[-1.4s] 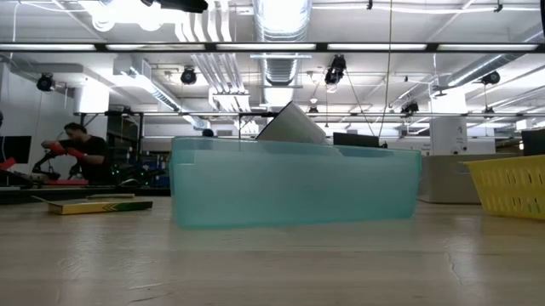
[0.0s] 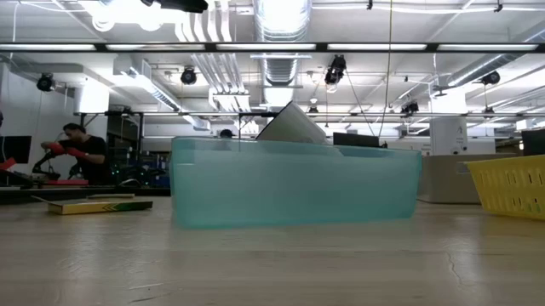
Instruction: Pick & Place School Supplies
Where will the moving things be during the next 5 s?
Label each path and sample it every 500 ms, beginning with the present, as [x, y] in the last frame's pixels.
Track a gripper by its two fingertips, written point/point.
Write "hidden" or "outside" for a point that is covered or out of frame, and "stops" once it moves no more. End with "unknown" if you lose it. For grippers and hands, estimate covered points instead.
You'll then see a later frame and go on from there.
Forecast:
robot's right gripper: outside outside outside outside outside [542, 106]/[531, 109] outside outside outside [538, 92]/[513, 103] outside

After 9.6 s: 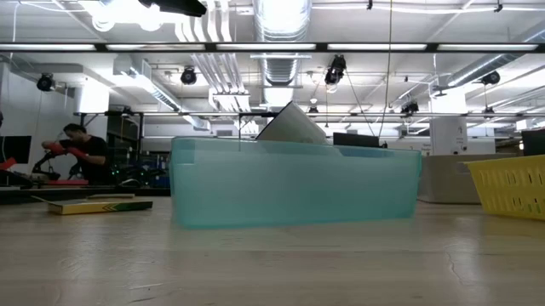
yellow plastic basket: [520, 187] [520, 187] [520, 187] [520, 187] [525, 173] [524, 183] stops

